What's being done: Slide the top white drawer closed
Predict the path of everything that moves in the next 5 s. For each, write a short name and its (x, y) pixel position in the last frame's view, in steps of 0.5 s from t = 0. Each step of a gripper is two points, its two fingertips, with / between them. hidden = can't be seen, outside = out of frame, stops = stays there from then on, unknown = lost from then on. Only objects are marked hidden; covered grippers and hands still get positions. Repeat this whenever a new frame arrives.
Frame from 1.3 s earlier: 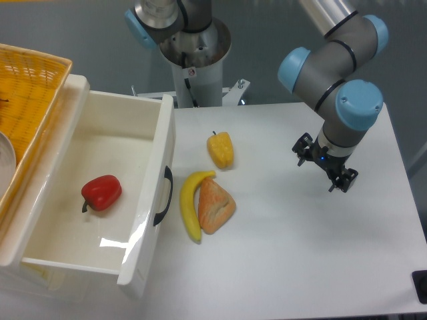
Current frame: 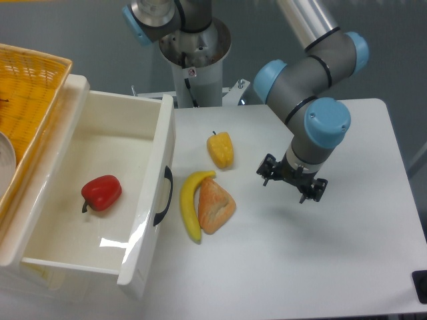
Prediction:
white drawer with black handle: (99, 189) (99, 189) (99, 189) (99, 189) (99, 189) (99, 189) (96, 189) (90, 188) (82, 187) (72, 186) (61, 184)
red bell pepper: (101, 193) (101, 193) (101, 193) (101, 193) (101, 193) (101, 193) (99, 193) (93, 192) (85, 191) (75, 190) (64, 188)
gripper: (299, 199)/(266, 183) (270, 200)/(242, 193) (238, 192)/(228, 190) (217, 192)/(214, 191) (198, 195)/(195, 194) (180, 196)/(177, 195) (173, 195)/(170, 194) (165, 191)/(161, 189) (158, 190)/(154, 188) (149, 188)/(145, 186) (136, 186)/(131, 185)

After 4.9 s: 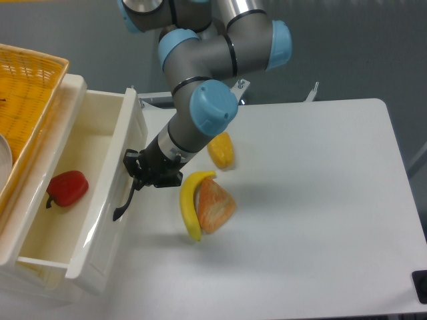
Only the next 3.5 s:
white drawer with black handle: (64, 185) (49, 183) (34, 181) (26, 180) stops
red bell pepper: (67, 189) (52, 187) hidden hidden hidden hidden hidden hidden
yellow woven basket: (23, 113) (23, 113) (23, 113) (15, 109) stops
gripper: (139, 187)/(135, 185) (122, 185)/(118, 183) (104, 181)/(99, 179) (87, 181)/(82, 179) (126, 197)/(92, 182) (203, 199)/(164, 188) (268, 195)/(229, 184) (322, 198)/(289, 178)

